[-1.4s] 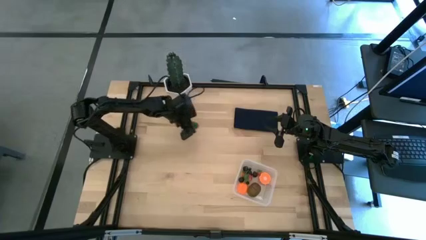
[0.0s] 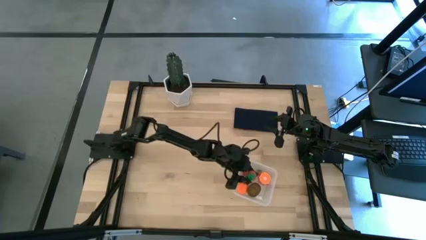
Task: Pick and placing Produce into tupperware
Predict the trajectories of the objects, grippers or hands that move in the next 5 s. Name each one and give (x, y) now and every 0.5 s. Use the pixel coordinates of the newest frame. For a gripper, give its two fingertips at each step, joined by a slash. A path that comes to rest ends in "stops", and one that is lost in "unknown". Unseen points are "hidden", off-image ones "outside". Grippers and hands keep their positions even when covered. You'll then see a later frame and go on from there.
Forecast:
robot's left gripper: (255, 172)/(252, 181) (255, 169)/(252, 178) (254, 164)/(251, 178) (230, 116)/(230, 132) (189, 97)/(191, 112) (174, 103)/(179, 116) (167, 104)/(172, 116) (167, 107)/(172, 120) stops
robot's right gripper: (264, 125)/(267, 118) (264, 125)/(267, 118) (264, 125)/(267, 118) (264, 126)/(267, 118) (264, 125)/(267, 117) (268, 111)/(273, 105) (273, 107)/(278, 100) stops

